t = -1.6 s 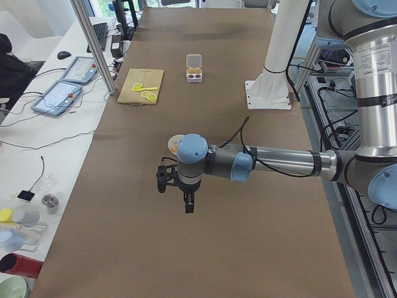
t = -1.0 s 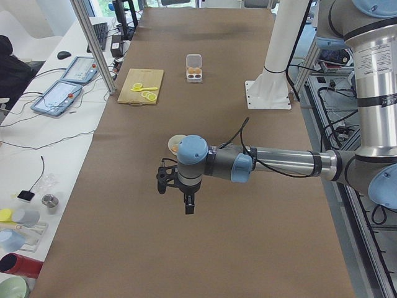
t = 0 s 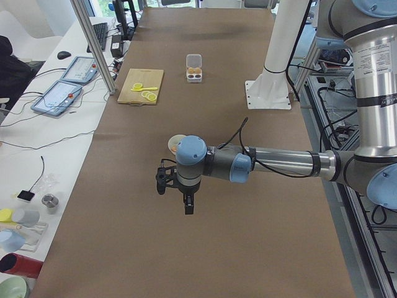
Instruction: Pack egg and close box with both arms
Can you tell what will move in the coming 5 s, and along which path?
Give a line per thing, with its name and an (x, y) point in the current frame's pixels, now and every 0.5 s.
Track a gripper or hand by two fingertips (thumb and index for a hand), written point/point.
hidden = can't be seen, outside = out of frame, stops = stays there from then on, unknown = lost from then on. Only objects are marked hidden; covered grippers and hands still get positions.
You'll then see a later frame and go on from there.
human hand on the left: outside outside outside outside outside outside outside (8, 56)/(13, 60) (34, 54)/(38, 57) (45, 53)/(49, 55) (45, 53)/(49, 55)
human hand on the right: outside outside outside outside outside outside outside (14, 45)/(13, 50) outside outside (39, 61)/(42, 63)
robot's left gripper: (188, 211)/(187, 189) (185, 208)/(185, 187) (178, 204)/(179, 182) (163, 190)/(166, 169) (163, 190)/(167, 170) (163, 186)/(167, 166) (163, 160)/(166, 143) (163, 140)/(167, 126) (166, 140)/(170, 128) (169, 141)/(173, 131) (172, 146)/(176, 137)

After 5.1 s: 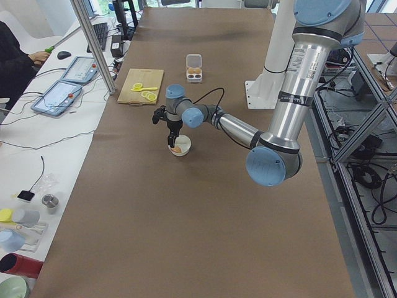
human hand on the left: (45, 53)/(49, 55) (40, 62)/(43, 64) (35, 72)/(38, 72) (35, 72)/(38, 73) (35, 71)/(38, 72) (35, 70)/(38, 71) (35, 70)/(38, 71) (44, 64)/(49, 66) (54, 58)/(60, 60) (64, 52)/(71, 55) (64, 52)/(71, 55)
human hand on the right: (39, 61)/(42, 63) (38, 59)/(42, 62) (38, 58)/(42, 62) (38, 57)/(42, 62) (38, 58)/(42, 63) (37, 60)/(42, 64) (37, 61)/(42, 65) (45, 57)/(51, 60) (54, 53)/(60, 56) (62, 48)/(69, 52) (62, 48)/(69, 52)
robot's left gripper: (173, 147)/(177, 137) (175, 149)/(179, 140) (178, 150)/(182, 140) (180, 153)/(184, 143) (180, 154)/(185, 144) (179, 152)/(184, 143) (179, 155)/(184, 146) (178, 154)/(183, 145) (177, 154)/(182, 144) (175, 155)/(181, 145) (173, 154)/(179, 145)

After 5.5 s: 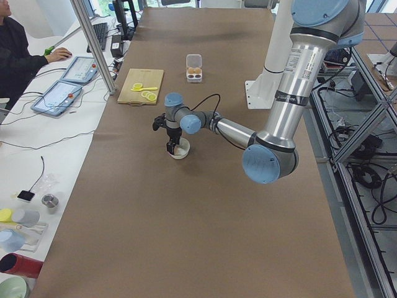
brown egg: (174, 149) (173, 149) (173, 149) (173, 149) (173, 149) (174, 149) (179, 146) (177, 125) (175, 104) (178, 91) (183, 81)
human hand on the left: (64, 52)/(71, 55) (50, 56)/(57, 60) (37, 61)/(43, 65) (32, 62)/(39, 67) stops
robot's left gripper: (172, 154)/(177, 145) (172, 154)/(177, 145) (172, 153)/(177, 144) (173, 154)/(177, 145) (172, 153)/(177, 145) (173, 153)/(177, 146) (179, 150)/(184, 142) (175, 136)/(179, 128) (174, 110)/(177, 101) (179, 97)/(181, 88) (185, 85)/(186, 77)

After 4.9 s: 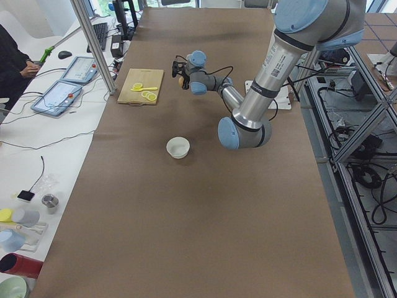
brown egg: (182, 81) (185, 76) (188, 71) (190, 67) (191, 67) (191, 69) (192, 71) (191, 71) (191, 72) (191, 72) hidden
robot's left gripper: (184, 87)/(185, 78) (190, 79)/(191, 70) (191, 74)/(192, 65) (191, 72)/(192, 64) (192, 72)/(193, 64) (192, 74)/(193, 65) (193, 76)/(194, 67) (194, 77)/(195, 67) (195, 77)/(196, 64) (189, 77)/(191, 64) (185, 89)/(187, 76)

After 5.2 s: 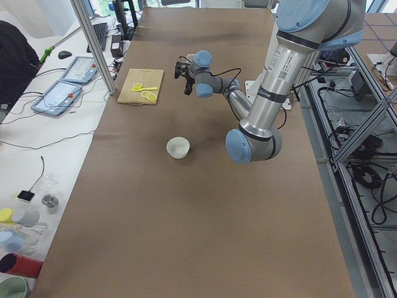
robot's left gripper: (185, 92)/(187, 79) (187, 100)/(189, 85) (183, 110)/(186, 94) (181, 119)/(184, 102) (181, 123)/(184, 106) stops
robot's right gripper: outside outside (194, 7)/(195, 4) (191, 18)/(191, 16) (188, 26)/(188, 26) (187, 36)/(187, 36) (190, 42)/(190, 42) (192, 48)/(192, 48) (192, 54)/(192, 54) (188, 62)/(188, 62) (190, 67)/(190, 67)

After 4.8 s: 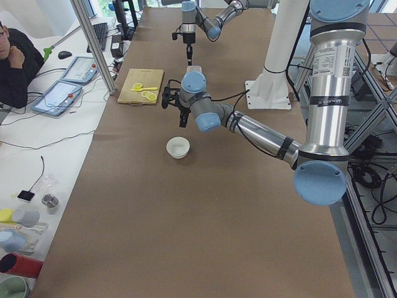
human hand on the left: (11, 50)/(14, 47) (11, 50)/(14, 47) (11, 50)/(15, 47) (13, 52)/(17, 48) (19, 57)/(21, 52) (24, 61)/(26, 56) (23, 62)/(25, 57) (17, 59)/(19, 54) (11, 55)/(15, 51) (9, 50)/(13, 44) (8, 48)/(12, 40)
robot's left gripper: (182, 124)/(184, 107) (181, 125)/(184, 108) (182, 134)/(184, 117) (174, 150)/(176, 131) (168, 174)/(172, 155) (170, 191)/(173, 171) (174, 209)/(176, 188) (178, 206)/(178, 185) (176, 206)/(177, 184) (174, 214)/(175, 192) (175, 216)/(176, 195)
robot's right gripper: (189, 66)/(189, 66) (191, 65)/(191, 65) (184, 52)/(185, 51) (177, 33)/(178, 30) (181, 17)/(180, 11) (191, 3)/outside outside stops

